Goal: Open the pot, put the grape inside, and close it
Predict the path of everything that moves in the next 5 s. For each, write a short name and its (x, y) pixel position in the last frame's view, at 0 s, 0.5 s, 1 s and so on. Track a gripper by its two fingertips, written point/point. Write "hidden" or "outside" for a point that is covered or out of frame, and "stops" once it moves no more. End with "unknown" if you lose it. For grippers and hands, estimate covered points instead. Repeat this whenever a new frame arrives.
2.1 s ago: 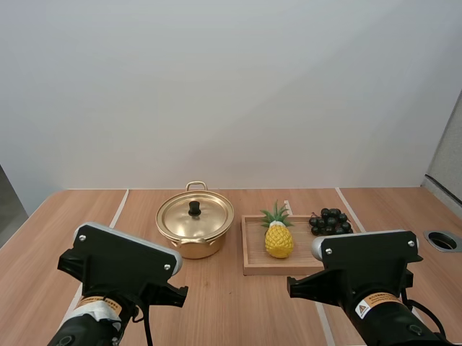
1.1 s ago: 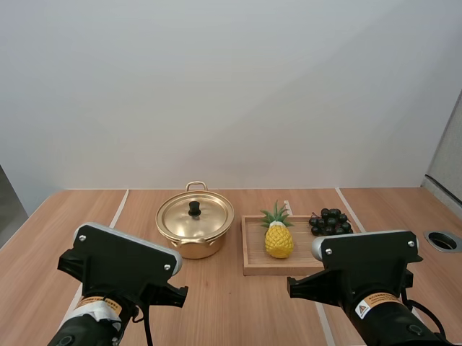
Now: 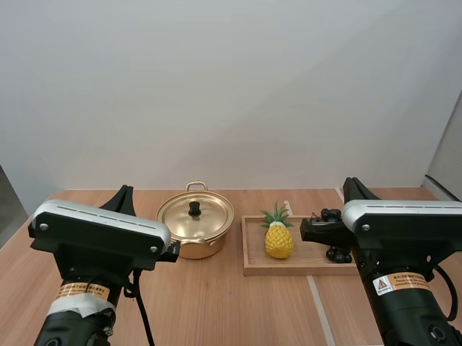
robot's left gripper: (128, 191)/(128, 191) (107, 155)/(107, 155) (37, 11)/(37, 11) outside (135, 32)/(135, 32) (146, 68)/(146, 68) (150, 84)/(150, 84) (144, 106)/(184, 113) (152, 110)/(192, 117) (160, 150)/(195, 157) (170, 177)/(202, 185)
robot's right gripper: (352, 182)/(352, 182) (395, 137)/(395, 137) (421, 22)/(421, 22) outside (383, 58)/(383, 58) (359, 139)/(359, 139) (374, 151)/(374, 151) (368, 151)/(388, 148) (356, 152)/(401, 147) stops

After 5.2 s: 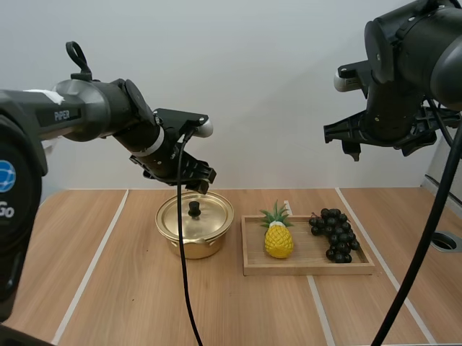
gold pot lid with black knob: (195, 215) (195, 215) (195, 215) (193, 212) (189, 176) (167, 72) (151, 1) hidden hidden hidden hidden
robot's left gripper: (175, 179)/(205, 187) (176, 190)/(205, 197) (177, 197)/(204, 205) (187, 202)/(197, 205) (188, 178)/(198, 181) (164, 36)/(179, 40) outside outside outside stops
robot's right gripper: (355, 151)/(402, 147) (354, 152)/(401, 147) (354, 152)/(401, 147) (353, 152)/(399, 148) (352, 152)/(399, 148) (351, 150)/(398, 145) (329, 152)/(371, 146) (322, 157)/(363, 150) (309, 186)/(346, 181) (324, 200)/(359, 203) (323, 221)/(356, 223)

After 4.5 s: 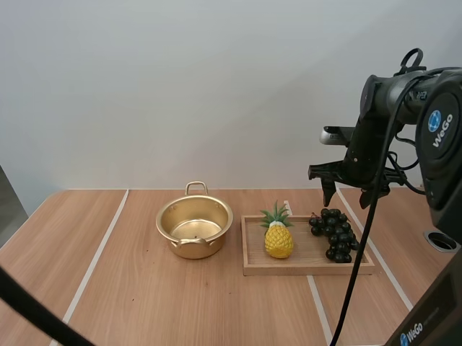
bunch of dark grapes: (336, 234) (336, 234) (336, 234) (335, 234) (335, 210) (314, 191) (261, 186) (207, 181) (197, 185) (193, 206) (194, 222)
robot's right gripper: (324, 200)/(359, 203) (323, 221)/(356, 223) (324, 233)/(356, 233) (323, 234)/(345, 234) (325, 206)/(345, 205) (328, 175)/(337, 174) (282, 134)/(287, 134) (207, 164)/(211, 162) (201, 179)/(204, 176) (193, 199)/(196, 197) (199, 220)/(202, 218)

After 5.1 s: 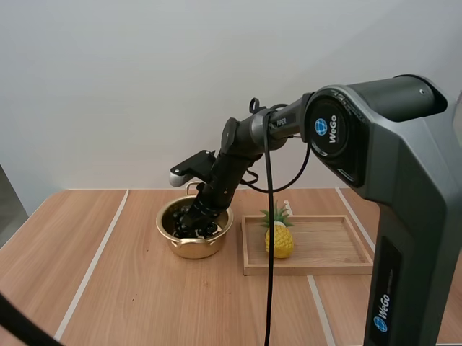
gold pot lid with black knob: hidden hidden hidden hidden hidden hidden hidden hidden (151, 51) (170, 119) (175, 164)
robot's left gripper: outside outside outside outside outside outside outside outside (146, 32)/(162, 37) (166, 105)/(179, 108) (172, 150)/(185, 154)
robot's right gripper: (199, 223)/(202, 220) (200, 221)/(202, 219) (191, 230)/(212, 214) (188, 217)/(209, 201) (194, 145)/(221, 133) (262, 60)/(297, 54) outside outside outside stops

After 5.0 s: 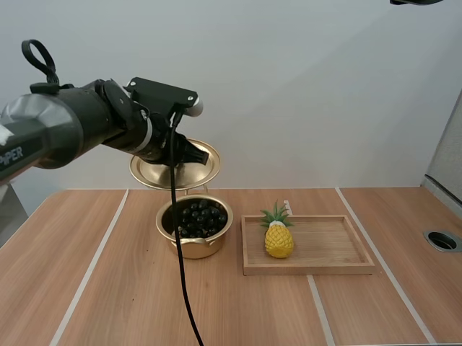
gold pot lid with black knob: (175, 164) (183, 185) (190, 197) (195, 206) (195, 209) (195, 211) stops
robot's left gripper: (172, 150)/(185, 154) (179, 172)/(190, 174) (190, 185)/(200, 188) (191, 194)/(202, 198) (191, 200)/(201, 203) (191, 199)/(201, 203) (190, 203)/(200, 207) (190, 204)/(200, 208) (189, 206)/(199, 210) (183, 205)/(205, 213) (181, 184)/(209, 194)

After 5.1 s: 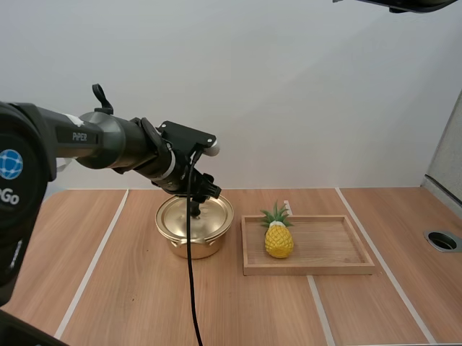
robot's left gripper: (181, 182)/(209, 193) (179, 176)/(209, 185) (92, 11)/(135, 18) outside outside (129, 5)/(129, 5) (113, 9)/(113, 9) (97, 11)/(97, 11) outside (98, 99)/(98, 99) (125, 194)/(125, 194)
robot's right gripper: outside outside outside outside outside (344, 41)/(344, 41) (352, 50)/(352, 50) (345, 77)/(345, 77) (319, 84)/(319, 84) (312, 164)/(312, 164) (325, 221)/(325, 221)

